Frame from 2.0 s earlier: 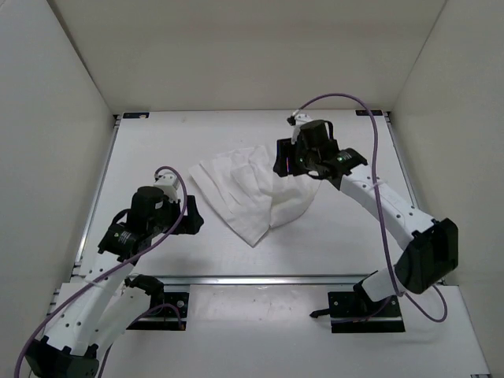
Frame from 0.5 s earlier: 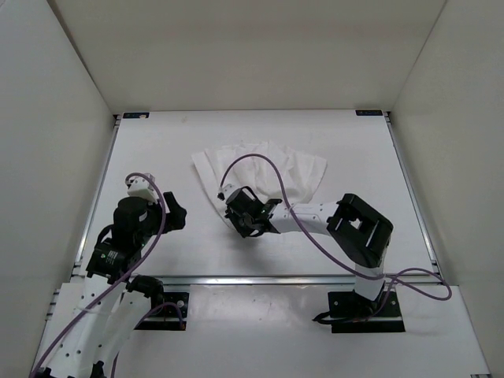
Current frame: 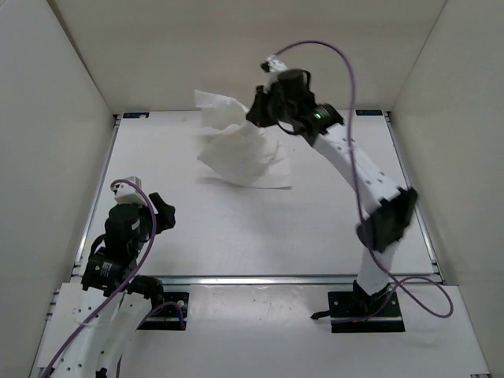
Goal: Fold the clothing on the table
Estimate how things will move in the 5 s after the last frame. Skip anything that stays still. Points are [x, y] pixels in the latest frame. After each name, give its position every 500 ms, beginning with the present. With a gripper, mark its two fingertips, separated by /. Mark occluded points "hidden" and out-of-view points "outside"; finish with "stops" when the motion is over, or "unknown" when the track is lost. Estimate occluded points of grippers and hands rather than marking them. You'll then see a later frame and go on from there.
white pleated skirt: [243, 146] [257, 167] [266, 192] [269, 199] [258, 194] [228, 182] [241, 156] [247, 151] [258, 195] [258, 195] [261, 186]
robot's left gripper: [152, 213]/[174, 207] [182, 212]/[190, 211] [216, 242]/[231, 238] [228, 233]/[238, 231] [230, 178]/[230, 178] [192, 148]/[192, 148] [196, 96]/[196, 96] [205, 179]/[207, 179] [199, 234]/[215, 229] [214, 246]/[228, 244] [220, 229]/[220, 229]
robot's right gripper: [245, 119]/[245, 119] [306, 231]/[306, 231] [303, 229]/[303, 229] [303, 229]/[303, 229] [311, 184]/[311, 184] [311, 161]/[311, 161] [290, 103]/[290, 103] [300, 175]/[300, 175] [302, 218]/[312, 222] [306, 231]/[315, 234] [307, 224]/[307, 224]

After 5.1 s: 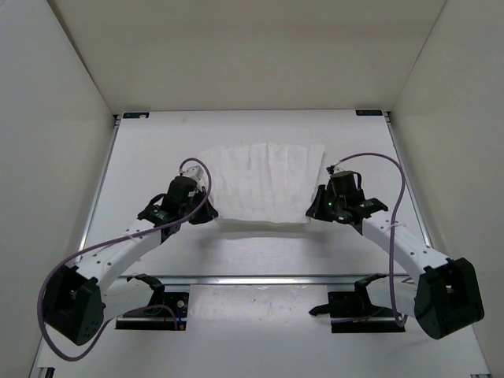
white pleated skirt: [262, 183] [261, 209] [264, 217] [266, 202] [265, 198] [265, 198] [266, 198] [270, 193] [257, 194] [253, 194] [250, 194]
robot's left gripper: [217, 214]/[217, 214] [210, 242]/[210, 242] [210, 240]/[210, 240] [205, 174]/[215, 166] [202, 198]/[214, 191] [205, 224]/[218, 217] [209, 214]/[209, 214] [233, 217]/[233, 217] [231, 217]/[231, 217] [229, 218]/[229, 218] [224, 220]/[229, 218]
robot's right gripper: [307, 214]/[307, 214] [310, 241]/[310, 241] [317, 243]/[317, 243] [315, 164]/[321, 169] [319, 196]/[331, 205] [310, 207]/[320, 217] [321, 215]/[321, 215] [313, 172]/[313, 172] [247, 190]/[247, 190] [234, 200]/[234, 200] [225, 207]/[231, 207]

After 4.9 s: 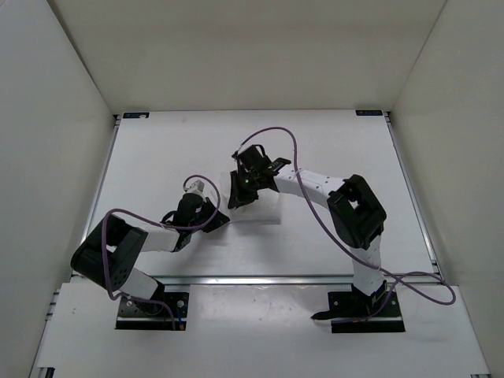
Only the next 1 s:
robot's left gripper: [228, 218]/[228, 218] [212, 223]/[220, 218] [199, 210]/[216, 202]
robot's right gripper: [229, 207]/[229, 207] [239, 195]/[247, 195] [260, 191]/[268, 192]

